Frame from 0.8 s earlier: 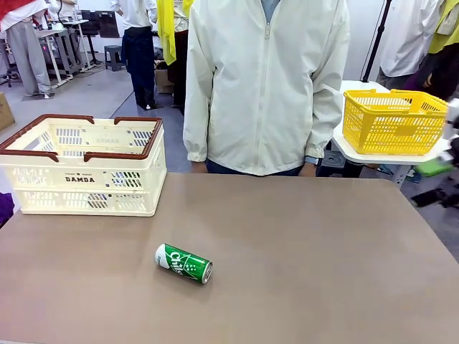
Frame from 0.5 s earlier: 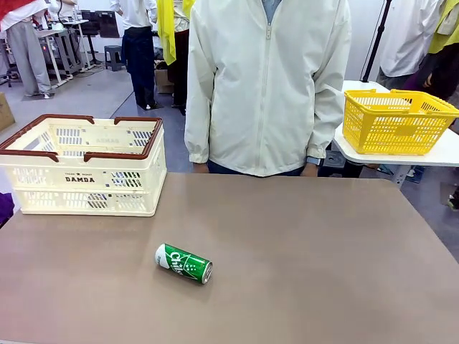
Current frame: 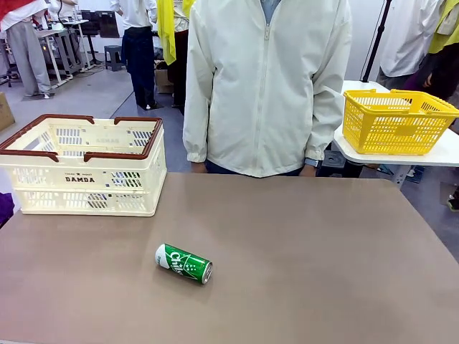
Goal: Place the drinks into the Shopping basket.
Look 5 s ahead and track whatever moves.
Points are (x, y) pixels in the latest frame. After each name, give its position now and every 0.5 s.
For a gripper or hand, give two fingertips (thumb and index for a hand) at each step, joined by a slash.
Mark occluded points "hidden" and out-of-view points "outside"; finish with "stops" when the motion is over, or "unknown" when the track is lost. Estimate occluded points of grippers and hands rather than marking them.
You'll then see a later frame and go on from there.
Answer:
green soda can: (184, 263) (184, 263) (184, 263) (184, 263) (184, 263) (184, 263) (183, 264) (182, 267) (181, 270) (178, 267) (146, 207)
hand on the left: (206, 178)/(201, 186) (202, 178)/(197, 186) (199, 177)/(194, 185) (197, 176)/(192, 183) (199, 176)/(194, 184) (202, 176)/(197, 184) stops
hand on the right: (300, 181)/(304, 189) (296, 181)/(300, 188) (291, 179)/(296, 187) (289, 178)/(293, 186) (290, 178)/(294, 186) (292, 179)/(296, 186) stops
robot's left gripper: outside (18, 153)/(31, 186) (164, 240)/(155, 224) (179, 237)/(188, 200) (178, 243)/(187, 206) (184, 263)/(194, 228) (179, 289)/(191, 256) (176, 293)/(188, 260) (181, 290)/(190, 262) (182, 290)/(191, 263) (167, 242)/(173, 220)

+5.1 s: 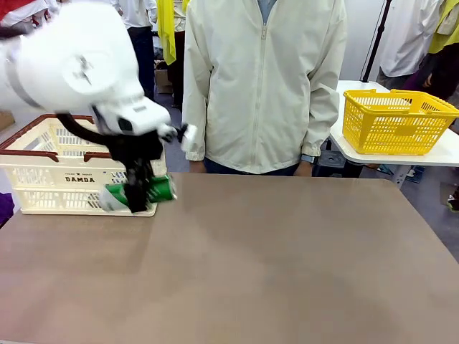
green soda can: (138, 193) (125, 183) (105, 145) (88, 110) (66, 118) (70, 124) (66, 153) (69, 168) (73, 181) stops
hand on the left: (204, 178)/(199, 186) (204, 177)/(199, 185) (203, 177)/(198, 185) (203, 177)/(198, 185) (203, 177)/(198, 185) (199, 176)/(194, 184) (190, 176)/(185, 184) (180, 176)/(175, 184) (176, 177)/(171, 185) (180, 176)/(175, 184) (180, 174)/(175, 181)
hand on the right: (295, 179)/(299, 187) (295, 179)/(299, 187) (295, 179)/(299, 187) (295, 179)/(299, 187) (293, 179)/(297, 187) (288, 180)/(293, 188) (278, 180)/(282, 188) (269, 180)/(273, 188) (266, 181)/(271, 189) (271, 181)/(275, 189) (276, 182)/(280, 189)
robot's left gripper: (152, 227)/(158, 206) (137, 212)/(142, 191) (123, 162)/(115, 156) (115, 116)/(93, 122) (91, 123)/(67, 125) (93, 131)/(69, 133) (87, 158)/(63, 160) (89, 168)/(65, 170) (90, 161)/(65, 163) (97, 145)/(70, 149) (62, 96)/(58, 116)

